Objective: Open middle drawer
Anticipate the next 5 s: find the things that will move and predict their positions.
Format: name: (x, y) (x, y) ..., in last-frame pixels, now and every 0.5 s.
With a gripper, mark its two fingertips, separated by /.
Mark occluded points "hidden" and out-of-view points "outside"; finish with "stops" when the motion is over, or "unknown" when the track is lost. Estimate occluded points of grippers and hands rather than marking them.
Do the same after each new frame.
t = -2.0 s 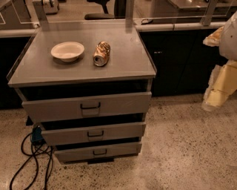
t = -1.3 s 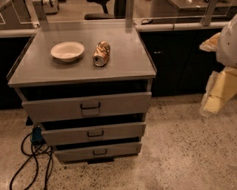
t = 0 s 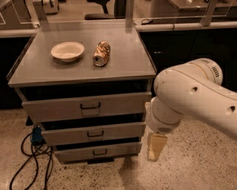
robot gripper with yellow fingers: (146, 104)/(152, 160) (137, 112)/(145, 166) (111, 131)/(126, 183) (89, 146)/(108, 189) (83, 146)/(102, 189) (86, 143)/(103, 187) (95, 134)/(105, 180) (100, 135)/(109, 180) (110, 135)/(118, 180) (117, 132)/(125, 177) (118, 123)/(129, 166)

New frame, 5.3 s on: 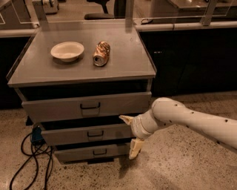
robot gripper with yellow fingers: (120, 117)/(131, 158) (121, 117)/(131, 158) (125, 117)/(131, 155) (126, 116)/(130, 153) (123, 118)/(127, 153) (120, 121)/(124, 155) (119, 122)/(120, 158) (119, 122)/(120, 156) (121, 116)/(120, 150) (121, 118)/(120, 151) (121, 119)/(120, 152)

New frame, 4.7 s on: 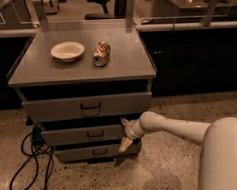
gray drawer with black handle: (94, 131) (94, 131) (94, 131) (94, 132) (94, 134) (94, 136) (93, 138) (93, 143) stops
robot gripper with yellow fingers: (121, 118)/(120, 152) (121, 119)/(120, 151) (121, 121)/(119, 151) (120, 123)/(118, 143) (120, 125)/(118, 135) (119, 129)/(118, 138) (120, 133)/(119, 142) (122, 143)/(121, 152) (123, 142)/(121, 151) (122, 144)/(121, 153) (122, 145)/(121, 154)

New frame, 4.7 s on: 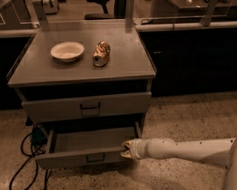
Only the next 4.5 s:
gray drawer with black handle: (94, 144) (94, 144) (94, 145) (94, 145) (94, 147) (94, 149) (94, 153) (95, 158) (96, 161) (97, 162)
robot gripper with yellow fingers: (122, 144)/(121, 154) (122, 145)/(121, 155) (123, 146)/(121, 155) (123, 146)/(121, 156) (124, 148)/(121, 159) (124, 152)/(122, 163) (125, 160)/(123, 171) (126, 170)/(124, 182) (127, 176)/(124, 188) (127, 178)/(125, 189)

